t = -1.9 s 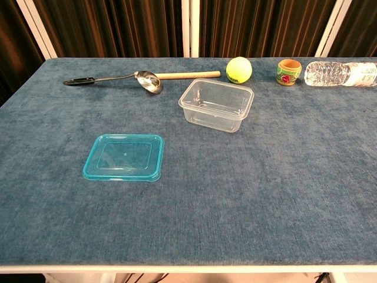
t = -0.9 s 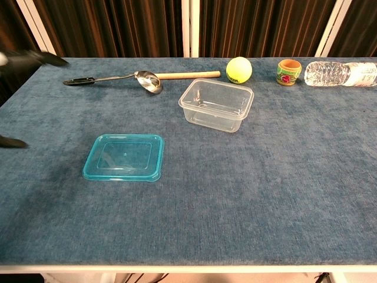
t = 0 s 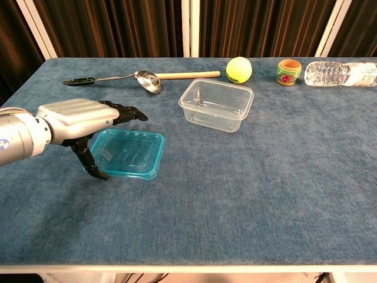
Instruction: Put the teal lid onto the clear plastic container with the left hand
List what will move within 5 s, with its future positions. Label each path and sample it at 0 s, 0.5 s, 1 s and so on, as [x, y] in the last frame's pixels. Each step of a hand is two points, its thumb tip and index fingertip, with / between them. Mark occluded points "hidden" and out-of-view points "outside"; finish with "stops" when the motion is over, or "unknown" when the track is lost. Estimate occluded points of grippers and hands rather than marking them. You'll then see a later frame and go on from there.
teal plastic lid: [125, 154] [124, 152] [124, 152] [123, 151] [128, 137] [158, 91] [203, 86] [215, 92] stops
left robot hand: [108, 177]/[147, 119] [97, 165]/[139, 113] [108, 177]/[150, 127] [109, 177]/[149, 127] [114, 162]/[151, 116] [142, 115]/[182, 68] [186, 107]/[226, 68] [200, 112]/[234, 78] [205, 111]/[235, 77] [206, 110]/[234, 77] [206, 111]/[233, 80]

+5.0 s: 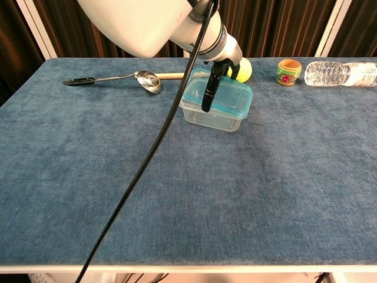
left robot hand: [206, 111]/[233, 80] [204, 115]/[231, 82] [202, 114]/[231, 78] [188, 119]/[222, 80] [186, 124]/[220, 84] [184, 133]/[224, 91] [188, 147]/[233, 105] [188, 144]/[232, 101] [162, 143]/[204, 101] [158, 145]/[197, 102] outside

